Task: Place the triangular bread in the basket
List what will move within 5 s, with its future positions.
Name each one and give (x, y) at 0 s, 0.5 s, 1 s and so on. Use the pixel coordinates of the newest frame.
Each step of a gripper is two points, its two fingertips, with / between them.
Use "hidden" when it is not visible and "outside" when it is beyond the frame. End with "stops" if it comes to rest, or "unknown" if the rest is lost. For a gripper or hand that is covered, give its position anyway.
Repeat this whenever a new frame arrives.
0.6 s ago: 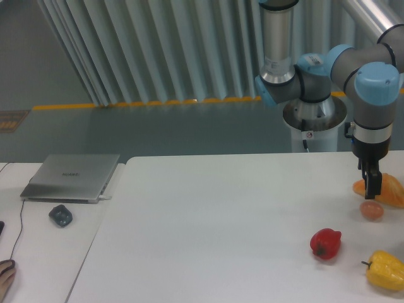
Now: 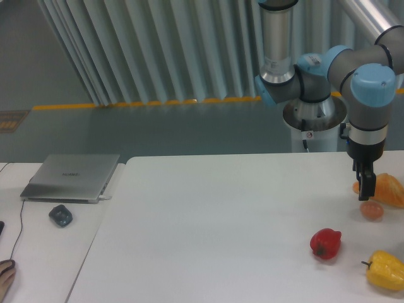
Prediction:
triangular orange bread: (384, 191) (384, 191) (384, 191) (384, 191) (384, 191) (384, 191) (384, 191) (385, 191) (387, 188) (395, 175) hidden
gripper: (363, 197)/(357, 170) (368, 197)/(361, 170) (377, 193)/(369, 166) (387, 186)/(380, 158) (387, 188)/(381, 159) (391, 197)/(385, 168) (394, 196)/(389, 171) (394, 192)/(392, 183) (401, 187)/(401, 187) outside outside

